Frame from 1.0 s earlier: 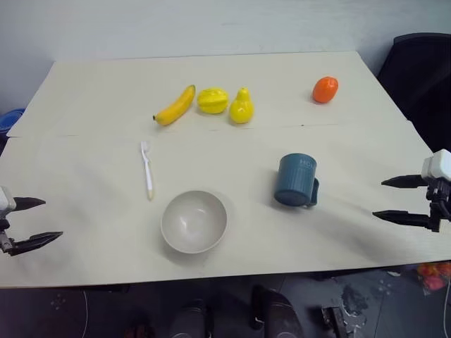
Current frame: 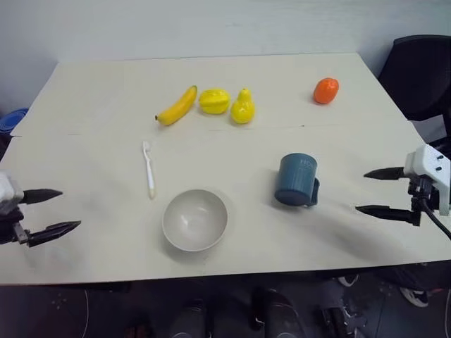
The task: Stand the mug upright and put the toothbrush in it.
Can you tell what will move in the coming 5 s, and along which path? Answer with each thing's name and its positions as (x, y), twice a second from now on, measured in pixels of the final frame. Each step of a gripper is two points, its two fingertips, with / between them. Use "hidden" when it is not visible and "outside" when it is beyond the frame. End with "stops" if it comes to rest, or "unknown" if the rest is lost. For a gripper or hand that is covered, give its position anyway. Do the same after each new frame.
beige bowl: (194, 222) (193, 222) (189, 222) (207, 193) (248, 153) (378, 174) (375, 182) (386, 187) (381, 185) (381, 185) (376, 183)
blue mug: (296, 180) (295, 180) (291, 179) (290, 179) (291, 179) (292, 179) (292, 179) (298, 180) (291, 177) (281, 177) (251, 160)
white toothbrush: (149, 170) (146, 170) (141, 172) (141, 172) (143, 171) (146, 171) (146, 171) (149, 169) (143, 171) (143, 171) (139, 172)
left gripper: (63, 193)/(82, 222) (106, 209)/(101, 255) (106, 214)/(101, 260) (120, 206)/(116, 252) (146, 192)/(143, 236) (188, 162)/(188, 204) (186, 156)/(187, 197) (186, 157)/(189, 197) (187, 159)/(190, 199) (190, 156)/(193, 197) (167, 147)/(178, 186)
right gripper: (364, 175)/(355, 208) (247, 208)/(255, 233) (204, 234)/(216, 254) (212, 214)/(216, 226) (251, 176)/(246, 185) (363, 184)/(354, 189) (394, 144)/(369, 168) (326, 166)/(328, 170) (309, 180)/(310, 184) (296, 189)/(296, 193) (268, 161)/(269, 166)

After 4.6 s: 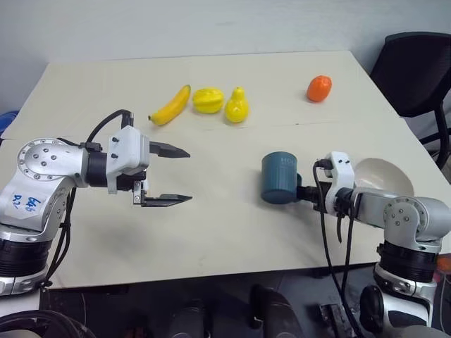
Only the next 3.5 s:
beige bowl: (381, 185) (375, 183) (369, 181) (371, 182) (380, 187) (388, 190) stops
blue mug: (281, 177) (243, 156) (209, 146) (203, 167) (214, 168) (222, 169) stops
white toothbrush: (143, 171) (138, 172) (134, 173) (135, 173) (143, 171) (149, 169) (151, 165) (201, 116)
left gripper: (190, 156)/(193, 197) (162, 145)/(174, 183) (137, 137)/(156, 173) (123, 142)/(146, 173) (133, 151)/(149, 165) (165, 154)/(163, 159) (164, 151)/(163, 155) (208, 108)/(206, 112)
right gripper: (295, 189)/(295, 193) (262, 155)/(262, 159) (231, 134)/(232, 139) (236, 156)/(229, 168) (275, 151)/(262, 180) (296, 133)/(286, 178) (300, 128)/(287, 171) (314, 131)/(296, 163)

